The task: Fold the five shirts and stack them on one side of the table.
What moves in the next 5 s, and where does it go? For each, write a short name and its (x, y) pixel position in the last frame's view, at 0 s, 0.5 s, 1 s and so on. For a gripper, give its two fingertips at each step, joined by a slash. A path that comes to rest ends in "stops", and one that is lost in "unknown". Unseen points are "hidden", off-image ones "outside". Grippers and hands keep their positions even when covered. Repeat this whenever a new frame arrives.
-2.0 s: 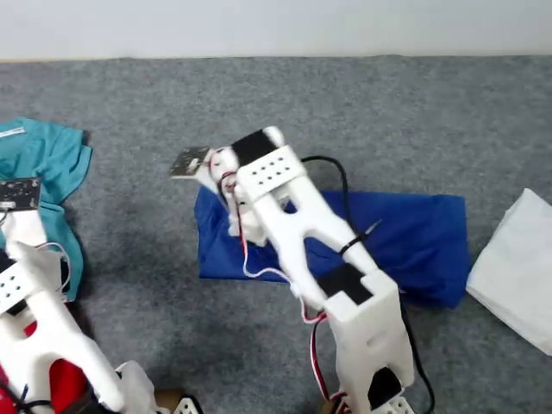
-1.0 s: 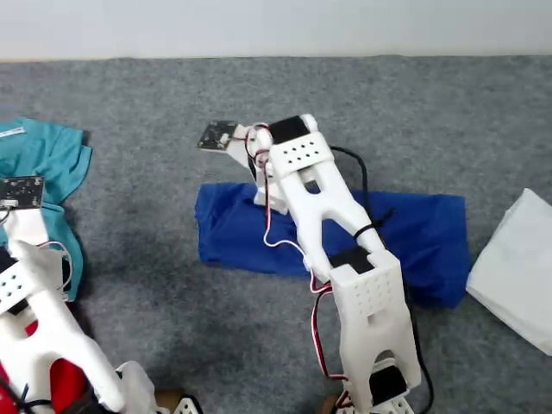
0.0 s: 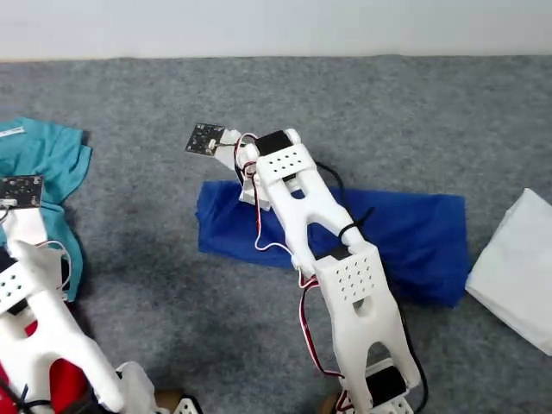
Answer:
blue shirt: (339, 238) (339, 238) (339, 238) (339, 238) (339, 238) (339, 238) (335, 237) (332, 236) (311, 229) (285, 226) (272, 225)
left gripper: (45, 283)/(62, 283) (57, 278)/(72, 278) (52, 274)/(68, 274) (47, 272)/(66, 270) (50, 276)/(70, 274) stops
right gripper: (269, 202)/(266, 194) (270, 208)/(263, 191) (336, 189)/(321, 177) (397, 218)/(377, 210) (438, 245)/(418, 235) (455, 236)/(436, 227) (439, 236)/(425, 229) (423, 235)/(414, 231) (363, 206)/(354, 204) (297, 205)/(290, 201) (258, 210)/(252, 206)

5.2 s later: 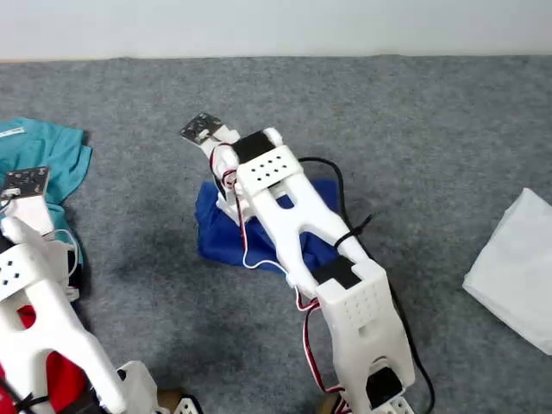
left gripper: (52, 279)/(72, 278) (52, 279)/(72, 278) (52, 279)/(72, 278) (52, 279)/(72, 278) (52, 279)/(72, 278) (55, 278)/(75, 276) (54, 278)/(74, 277) (37, 283)/(56, 281) (17, 286)/(35, 283) stops
right gripper: (246, 213)/(239, 209) (229, 200)/(220, 192) (263, 191)/(250, 184) (296, 181)/(280, 176) (270, 210)/(259, 204) (243, 216)/(232, 207) (248, 217)/(237, 209) (212, 248)/(205, 239) (273, 198)/(262, 191) (279, 209)/(269, 202) (260, 220)/(252, 213)

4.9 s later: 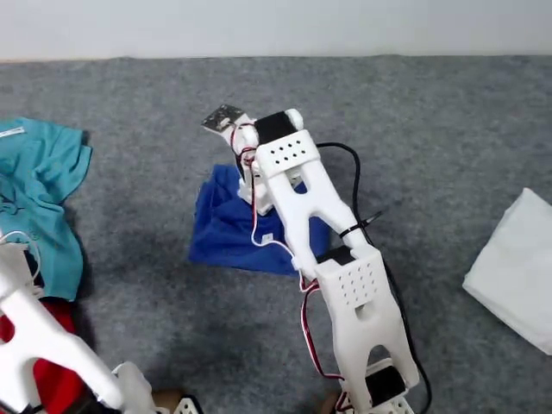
blue shirt: (262, 222) (263, 223) (263, 224) (263, 224) (263, 224) (260, 225) (249, 229) stops
left gripper: (17, 286)/(35, 283) (17, 285)/(35, 281) (21, 284)/(39, 281) (53, 269)/(70, 267) (154, 240)/(168, 243) (185, 245)/(197, 249) (173, 249)/(183, 253) (168, 230)/(177, 233) (166, 222)/(179, 226) (170, 218)/(188, 225) (177, 209)/(195, 214)
right gripper: (272, 210)/(263, 204) (214, 260)/(206, 252) (219, 254)/(210, 244) (267, 214)/(255, 205) (342, 209)/(327, 202) (384, 225)/(368, 219) (379, 228)/(363, 223) (352, 234)/(336, 227) (351, 236)/(336, 229) (350, 237)/(334, 230) (347, 238)/(331, 231)

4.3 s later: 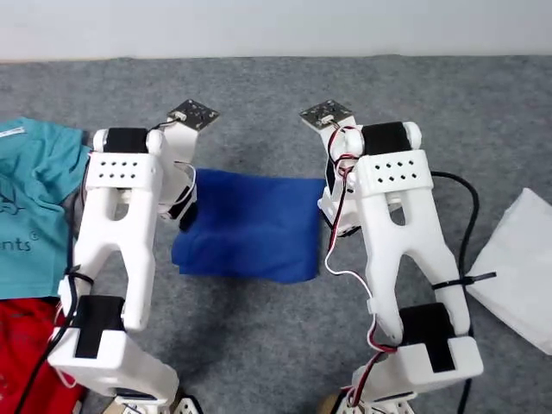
left gripper: (166, 222)/(185, 229) (174, 213)/(193, 219) (182, 204)/(200, 208) (190, 195)/(207, 198) (195, 175)/(211, 179) (196, 184)/(212, 187) (191, 159)/(209, 162) (149, 148)/(166, 149) (91, 188)/(110, 186) (66, 228)/(86, 225) (69, 245)/(89, 244)
right gripper: (351, 236)/(336, 229) (348, 237)/(332, 230) (345, 238)/(329, 231) (342, 239)/(326, 232) (343, 238)/(328, 231) (343, 238)/(328, 231) (343, 238)/(328, 231) (342, 237)/(324, 232) (328, 235)/(309, 229) (309, 231)/(291, 225) (293, 226)/(277, 221)

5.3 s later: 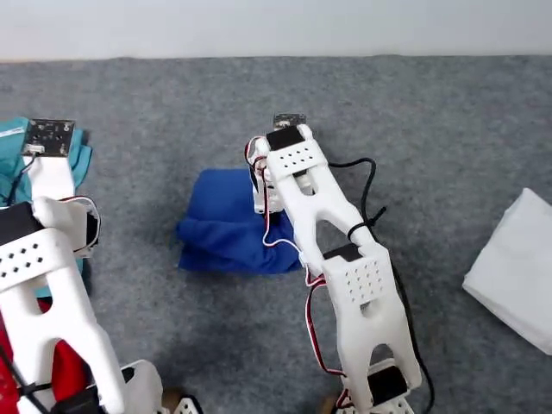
blue shirt: (248, 222) (281, 199) (306, 181) (312, 173) stops
right gripper: (283, 223)/(269, 219) (324, 190)/(313, 185) (353, 163)/(343, 157) (358, 151)/(344, 145) (351, 157)/(330, 153) (334, 177)/(315, 174) (326, 199)/(308, 195) (327, 215)/(309, 210) (316, 218)/(297, 211) (315, 220)/(297, 211) (317, 190)/(299, 174)

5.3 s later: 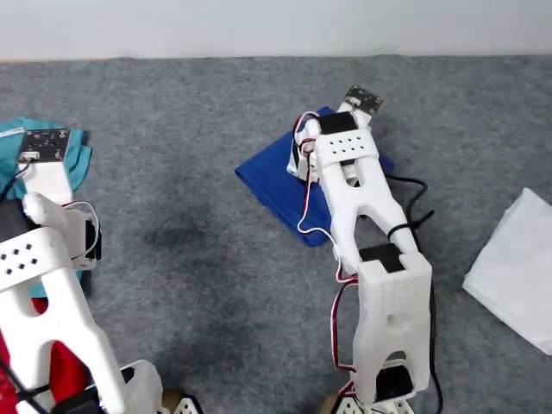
blue shirt: (313, 174) (314, 172) (316, 166) (333, 166) (404, 188) (462, 205) (503, 218) (521, 232) (509, 220) (495, 204) (510, 221)
left gripper: (72, 259)/(93, 259) (72, 259)/(93, 259) (72, 259)/(93, 259) (72, 259)/(93, 259) (72, 259)/(93, 259) (72, 259)/(93, 259) (72, 259)/(93, 259) (82, 257)/(103, 257) (97, 254)/(117, 255) (97, 255)/(118, 257) (99, 258)/(120, 260)
right gripper: (316, 191)/(298, 171) (314, 188)/(299, 170) (319, 178)/(310, 168) (349, 169)/(341, 163) (421, 176)/(413, 171) (486, 194)/(478, 188) (519, 204)/(512, 197) outside outside (511, 188)/(503, 181) outside

